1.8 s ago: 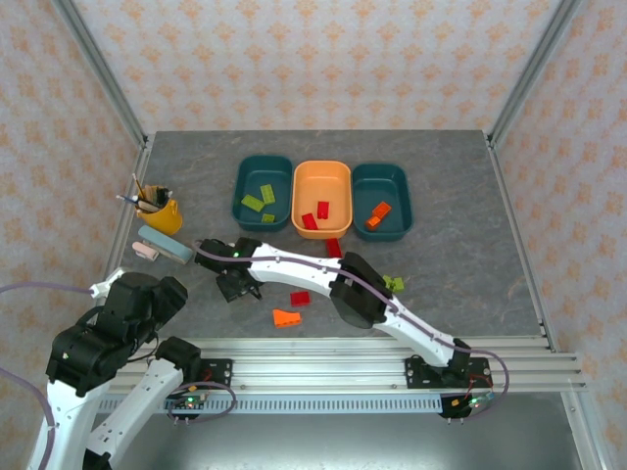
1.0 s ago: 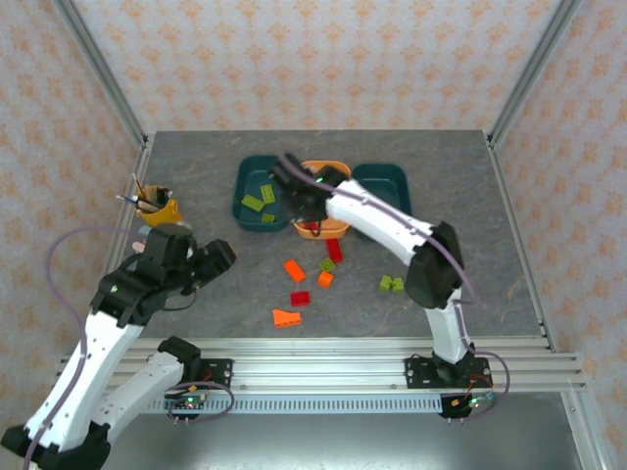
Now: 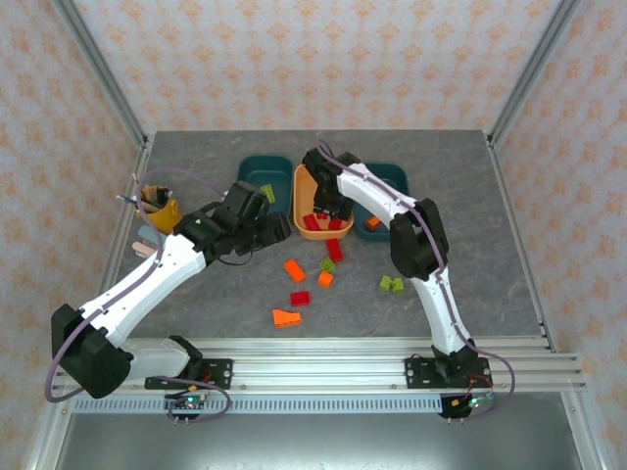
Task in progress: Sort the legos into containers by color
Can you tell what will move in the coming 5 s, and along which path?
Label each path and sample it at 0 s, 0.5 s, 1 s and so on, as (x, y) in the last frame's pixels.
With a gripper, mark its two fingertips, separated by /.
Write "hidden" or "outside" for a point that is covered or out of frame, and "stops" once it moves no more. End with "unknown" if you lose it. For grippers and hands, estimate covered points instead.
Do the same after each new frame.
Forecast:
orange sloped lego: (286, 318) (286, 318) (286, 318) (286, 318) hidden hidden (288, 314) hidden (376, 199) (367, 200) (369, 202)
robot's left gripper: (258, 239)/(284, 229) (246, 255)/(270, 244) (231, 280)/(256, 269) (208, 296)/(231, 281) (193, 305)/(215, 288) (193, 305)/(215, 287) (198, 301)/(219, 283) (225, 281)/(245, 264) (264, 248)/(286, 234) (274, 240)/(296, 226) (282, 241)/(306, 230)
robot's right gripper: (325, 213)/(340, 217) (322, 189)/(340, 191) (334, 265)/(352, 261) (289, 326)/(307, 306) (275, 331)/(287, 308) (281, 326)/(289, 309) (284, 308)/(288, 299) (320, 221)/(329, 218) (374, 190)/(382, 192) (363, 193)/(376, 197) (370, 178)/(388, 183)

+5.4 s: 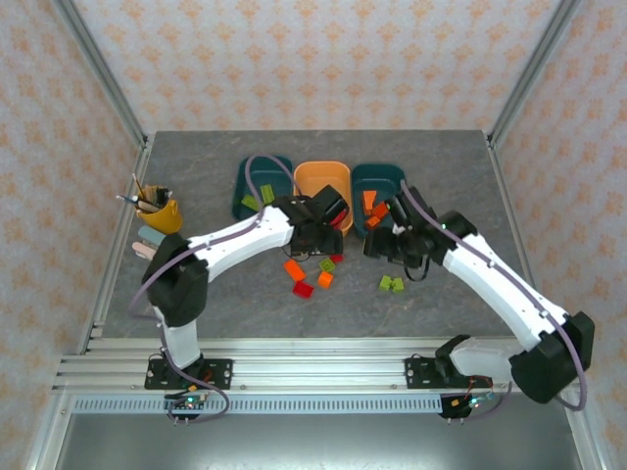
square green lego: (327, 264) (327, 264) (327, 264) hidden hidden hidden hidden (278, 207) stops
robot's left gripper: (307, 249)/(334, 248) (315, 256)/(339, 263) (317, 264)/(335, 270) (318, 264)/(329, 268) (283, 217)/(295, 217) (260, 214)/(271, 212) (263, 207)/(276, 205) (264, 208)/(282, 205) (237, 198)/(265, 189) (217, 268)/(247, 257) (205, 282)/(234, 269)
robot's right gripper: (371, 248)/(394, 254) (376, 267)/(399, 276) (378, 269)/(401, 278) (377, 268)/(399, 277) (352, 251)/(374, 258) (311, 214)/(333, 220) (311, 221)/(333, 227) (312, 224)/(334, 230) (298, 263)/(323, 263) (290, 285)/(319, 294) (292, 290)/(316, 299)

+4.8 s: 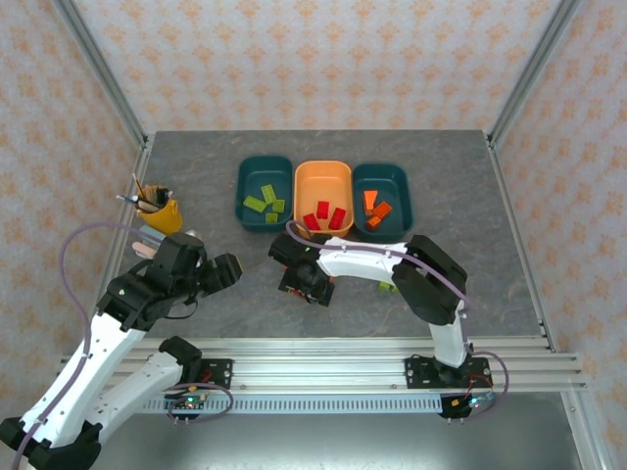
short red lego brick: (303, 290) hidden hidden hidden hidden (323, 198) (323, 197) (323, 197) (323, 197) (323, 197) hidden
long orange lego brick: hidden hidden hidden hidden (292, 267) (292, 267) (292, 267) (292, 267) (292, 267) (293, 267) (311, 236)
robot's left gripper: (205, 280)/(235, 267) (205, 282)/(234, 269) (207, 283)/(236, 270) (232, 246)/(259, 231) (250, 214)/(277, 199) (249, 224)/(276, 211) (226, 262)/(253, 247) (199, 296)/(223, 277) (199, 296)/(223, 277) (199, 296)/(223, 277) (213, 287)/(237, 269)
robot's right gripper: (292, 290)/(318, 299) (295, 290)/(313, 295) (300, 283)/(314, 286) (314, 210)/(329, 214) (319, 188)/(332, 191) (313, 190)/(334, 193) (302, 208)/(326, 205) (286, 271)/(310, 261) (285, 272)/(301, 265) (288, 270)/(298, 265) (293, 255)/(301, 252)

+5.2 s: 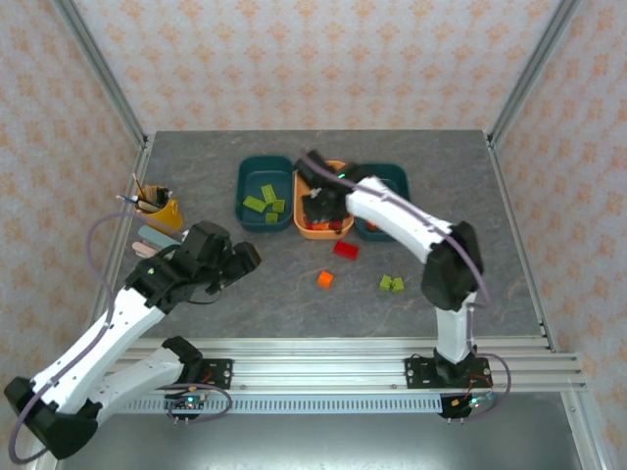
long orange lego brick: (320, 220) (361, 222) (394, 224) (395, 224) hidden (395, 224) (395, 224) (395, 224) (395, 224) hidden (395, 224)
small green lego: (386, 283) (386, 283) (386, 283) (386, 283) (386, 283) hidden hidden hidden hidden hidden (277, 187)
robot's left gripper: (229, 273)/(254, 258) (287, 245)/(315, 235) (306, 241)/(335, 235) (326, 249)/(355, 244) (369, 270)/(392, 274) (363, 287)/(383, 300) (374, 284)/(391, 296) (379, 280)/(388, 288) (366, 281)/(374, 287) (299, 208)/(310, 208) (271, 188)/(281, 185)
robot's right gripper: (314, 217)/(323, 216) (388, 210)/(396, 211) (387, 221)/(404, 223) (391, 191)/(412, 196) (421, 255)/(442, 265) (443, 262)/(465, 278) (445, 259)/(467, 277) (444, 257)/(466, 275) (439, 253)/(461, 269) (373, 226)/(394, 236) (329, 205)/(349, 213)

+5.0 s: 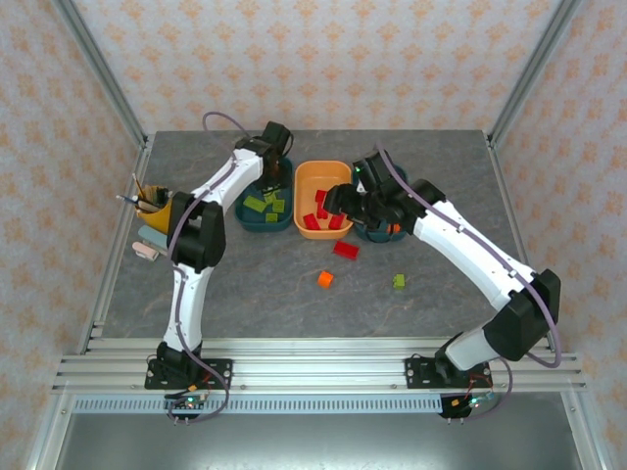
square orange lego: (325, 279) (325, 279) (325, 279) (325, 280) (325, 281) hidden hidden (388, 194) stops
robot's left gripper: (271, 188)/(281, 186) (269, 188)/(283, 183) (251, 206)/(279, 195) (241, 285)/(271, 276) (235, 285)/(263, 275) (253, 271)/(282, 261) (305, 220)/(334, 210) (313, 216)/(342, 207) (336, 242)/(366, 239) (379, 279)/(408, 282) (389, 281)/(405, 283)
robot's right gripper: (329, 205)/(349, 213) (329, 207)/(349, 215) (325, 254)/(349, 258) (318, 275)/(340, 285) (324, 281)/(334, 286) (346, 241)/(356, 245) (382, 186)/(391, 190) (379, 188)/(394, 194) (402, 172)/(421, 181) (440, 234)/(464, 248) (449, 259)/(471, 272)

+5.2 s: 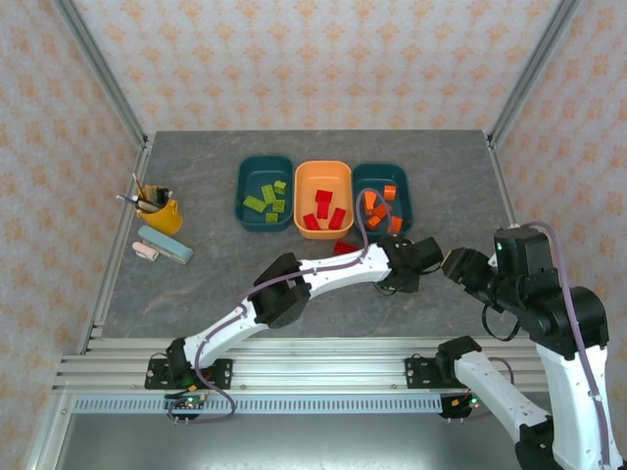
robot's left gripper: (392, 282)/(403, 283) (377, 271)/(386, 272) (284, 197)/(293, 194) (259, 179)/(266, 176) (265, 175)/(272, 172) (261, 179)/(274, 173) (243, 169)/(266, 158) (238, 252)/(266, 241) (222, 264)/(249, 250) stops
robot's right gripper: (450, 261)/(471, 275) (437, 259)/(456, 271) (385, 238)/(403, 246) (330, 209)/(349, 214) (327, 200)/(345, 207) (332, 196)/(351, 204) (343, 225)/(370, 233) (334, 246)/(368, 253) (332, 249)/(362, 255) (337, 250)/(360, 253) (339, 257)/(360, 258)

